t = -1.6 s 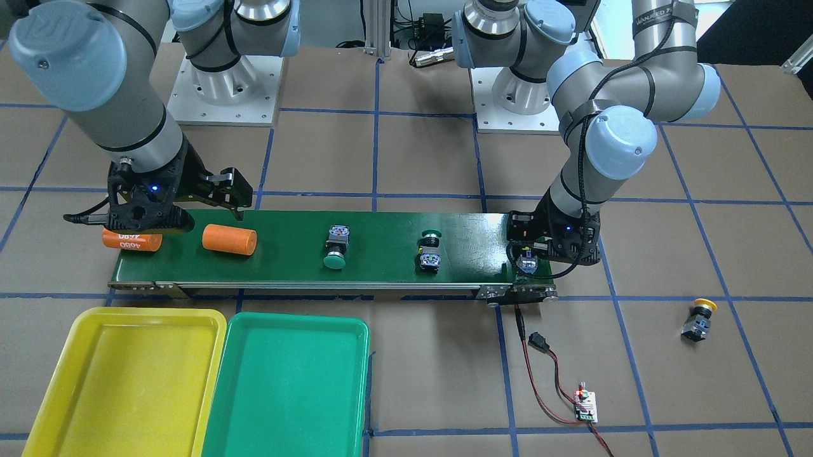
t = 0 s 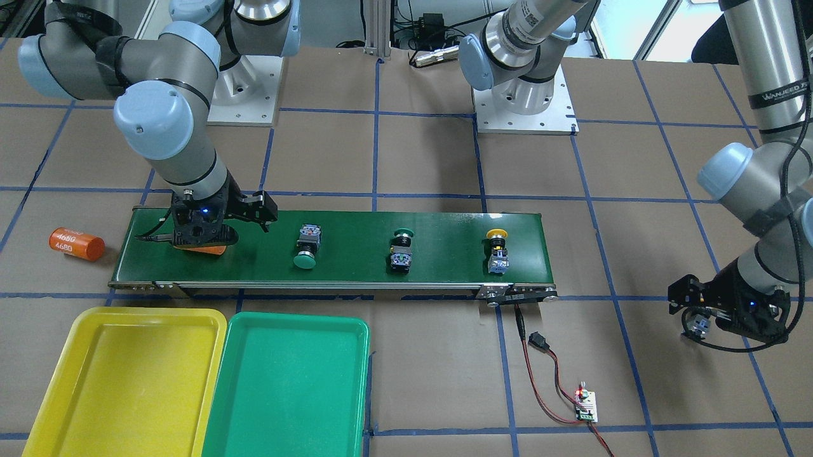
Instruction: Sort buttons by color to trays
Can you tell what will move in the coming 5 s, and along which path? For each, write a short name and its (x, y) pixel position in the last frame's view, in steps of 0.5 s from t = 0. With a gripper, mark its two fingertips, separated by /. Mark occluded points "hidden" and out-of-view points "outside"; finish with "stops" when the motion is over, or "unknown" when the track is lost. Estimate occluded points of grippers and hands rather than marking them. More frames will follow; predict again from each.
plain orange cylinder: (199, 240) (189, 239) (179, 238) (170, 238) (161, 237) (152, 237) (143, 237) (133, 237) hidden hidden hidden
green push button: (306, 246) (297, 246) (288, 246) (279, 246) (270, 246) (261, 246) (253, 246) (245, 246) (246, 280) (252, 331) (259, 366)
green push button: (401, 250) (392, 250) (382, 250) (374, 250) (365, 250) (357, 250) (348, 250) (339, 250) (329, 250) (320, 250) (310, 250)
yellow push button: (497, 251) (488, 251) (479, 251) (470, 251) (461, 251) (453, 251) (444, 251) (435, 251) (426, 251) (417, 251) (408, 251)
yellow push button: (699, 320) (699, 321) (683, 314) (631, 284) (581, 256) (549, 245) (533, 242) (527, 244) (519, 245) (510, 245) (501, 245)
robot's left gripper: (719, 325)/(670, 310) (717, 340)/(671, 321) (697, 334)/(681, 327) (661, 316)/(644, 313) (587, 274)/(570, 272) (554, 256)/(538, 253) (541, 260)/(525, 256) (557, 254)/(515, 244) (569, 207)/(517, 196) (546, 146)/(493, 139) (561, 141)/(507, 136)
robot's right gripper: (265, 228)/(216, 232) (265, 228)/(217, 232) (266, 228)/(217, 232) (268, 227)/(219, 231) (269, 226)/(221, 229) (270, 226)/(223, 229) (272, 228)/(227, 232) (271, 231)/(230, 235) (259, 237)/(238, 240) (273, 304)/(249, 310) (278, 346)/(253, 352)

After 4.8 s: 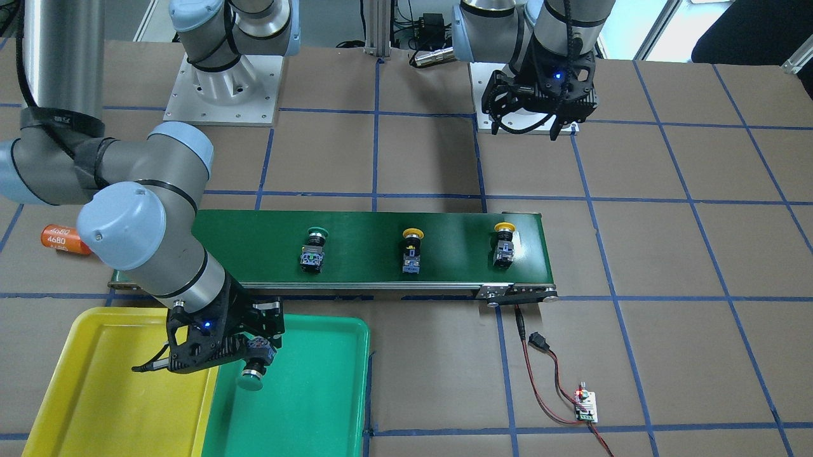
green push button: (255, 363) (266, 372) (276, 381) stops
green push button: (314, 250) (304, 250) (295, 250) (285, 250) (275, 249) (265, 249) (256, 249) (249, 251) (242, 270) (236, 322) (232, 370)
yellow push button: (412, 251) (402, 251) (392, 251) (383, 251) (373, 251) (364, 251) (355, 251) (345, 250) (336, 250) (326, 250) (317, 250)
yellow push button: (504, 245) (495, 245) (486, 245) (477, 245) (467, 245) (458, 245) (449, 245) (439, 245) (430, 245) (421, 244) (412, 244)
robot's left gripper: (549, 139)/(496, 133) (573, 144)/(517, 140) (571, 150)/(515, 145) (569, 154)/(513, 150) (568, 151)/(513, 147) stops
robot's right gripper: (277, 340)/(254, 346) (285, 340)/(236, 353) (264, 299)/(209, 310) (244, 236)/(191, 241) (256, 225)/(206, 228) (262, 230)/(212, 232) (264, 235)/(217, 237) (267, 242)/(223, 245) (255, 247)/(235, 249) (244, 296)/(221, 299) (239, 355)/(214, 358)

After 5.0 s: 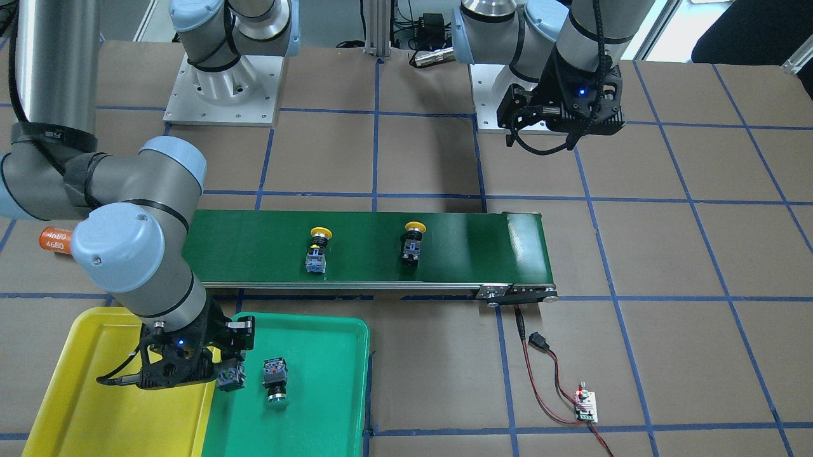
green push button: (231, 369) (242, 372) (252, 375) stops
yellow push button: (318, 250) (308, 250) (299, 250) (289, 250) (278, 250) (269, 250) (259, 251) (250, 251) (244, 251) (227, 262) (171, 309)
yellow push button: (413, 244) (403, 244) (394, 244) (384, 244) (375, 244) (365, 244) (356, 244) (347, 244) (338, 244) (330, 244) (321, 244)
robot's right gripper: (239, 353)/(214, 356) (247, 349)/(193, 357) (241, 300)/(183, 307) (250, 248)/(197, 254) (261, 242)/(211, 248) (263, 241)/(213, 247) (264, 241)/(215, 247) (265, 242)/(216, 248) (267, 245)/(219, 251) (255, 251)/(233, 254) (223, 281)/(204, 283)

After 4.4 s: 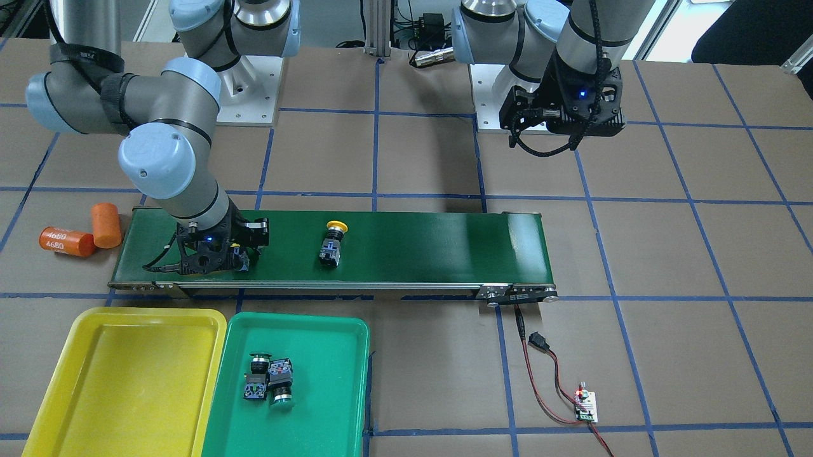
yellow push button: (240, 251) (184, 298) (128, 345) (103, 373) (116, 380) (126, 385) stops
yellow push button: (332, 244) (323, 244) (315, 244) (306, 243) (297, 243) (288, 242) (279, 242) (271, 243) (263, 244) (255, 244) (247, 245)
robot's right gripper: (260, 249)/(229, 253) (238, 266)/(221, 268) (145, 339)/(125, 341) (115, 370)/(92, 374) (134, 346)/(76, 356) (183, 298)/(123, 308) (236, 240)/(183, 245) (248, 230)/(198, 235) (257, 236)/(207, 241) (263, 243)/(215, 249) (261, 249)/(224, 254)

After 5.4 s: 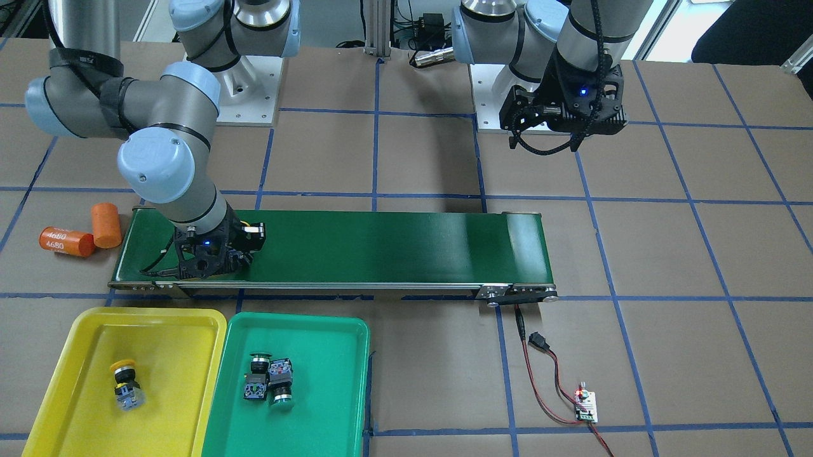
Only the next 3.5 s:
yellow push button: (241, 245) (201, 314) (174, 371) (179, 395) stops
robot's right gripper: (249, 255)/(232, 258) (219, 315)/(200, 318) (184, 380)/(163, 383) (196, 371)/(143, 378) (219, 316)/(160, 324) (252, 250)/(188, 256) (225, 242)/(160, 244) (203, 253)/(136, 254)

